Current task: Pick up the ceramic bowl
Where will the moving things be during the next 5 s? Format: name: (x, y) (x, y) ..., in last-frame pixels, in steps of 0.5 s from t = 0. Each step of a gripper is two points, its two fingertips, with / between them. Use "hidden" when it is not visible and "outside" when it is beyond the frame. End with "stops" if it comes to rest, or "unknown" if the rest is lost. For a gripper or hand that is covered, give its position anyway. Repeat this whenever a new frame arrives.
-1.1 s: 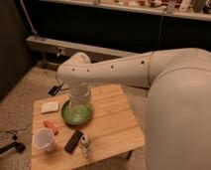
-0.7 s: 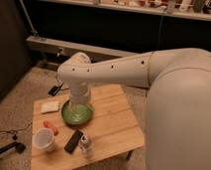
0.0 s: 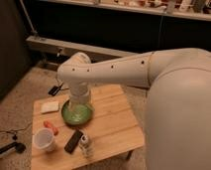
robot's right gripper: (73, 113)/(94, 110) (73, 113)/(94, 110) (73, 113)/(94, 110) (73, 113)/(94, 110) (73, 113)/(94, 110) (73, 113)/(94, 110) (73, 113)/(94, 110) (74, 106)/(94, 103) (77, 102)/(96, 99) (78, 104)/(97, 100) (82, 106)/(99, 102)

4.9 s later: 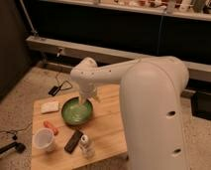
green ceramic bowl: (77, 112) (77, 112) (77, 112) (77, 112) (77, 112) (77, 112) (77, 112) (76, 111) (75, 111) (76, 109) (69, 100)
robot's right gripper: (81, 106)/(98, 102) (84, 108)/(100, 103) (84, 109)/(99, 105) (84, 111)/(99, 107) (85, 113)/(101, 108) (85, 114)/(100, 109) (88, 114)/(100, 111) (90, 108)/(92, 107) (88, 104)/(89, 104) (87, 101)/(88, 100) (79, 92)/(81, 91)

